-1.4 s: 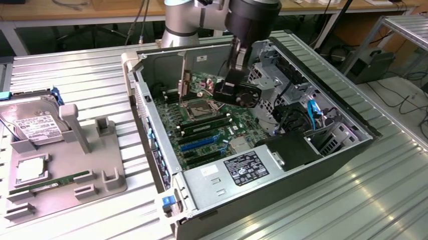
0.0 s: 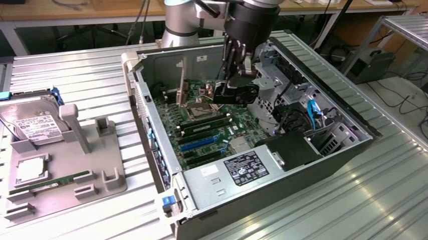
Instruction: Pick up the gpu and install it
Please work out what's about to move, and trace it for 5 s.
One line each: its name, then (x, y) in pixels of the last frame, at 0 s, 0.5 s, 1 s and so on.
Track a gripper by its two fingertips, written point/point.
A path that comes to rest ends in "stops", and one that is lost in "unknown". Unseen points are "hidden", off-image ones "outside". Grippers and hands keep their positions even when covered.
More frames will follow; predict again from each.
graphics card with black cooler: (217, 93) (217, 94) (216, 96) (215, 98) (213, 103) (209, 111) (205, 118) (202, 124) (200, 126) (199, 129) (199, 132)
gripper: (226, 88)/(227, 94) (225, 89)/(228, 95) (225, 91)/(228, 97) (224, 94)/(227, 99) (220, 98)/(223, 103) (215, 103)/(218, 109) (209, 113)/(213, 119) (207, 117)/(210, 123) (205, 121)/(208, 127) (204, 124)/(207, 129) (203, 126)/(206, 132)

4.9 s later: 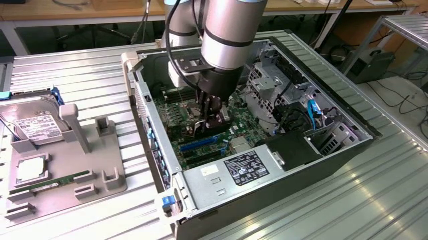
gripper: (203, 126)/(206, 131) (203, 128)/(206, 134) (203, 130)/(206, 135) (203, 130)/(206, 135) (201, 131)/(204, 137) (201, 131)/(204, 137) (200, 131)/(203, 136) (199, 130)/(204, 139) (200, 125)/(200, 126) (196, 128)/(197, 128) (196, 129)/(196, 129)

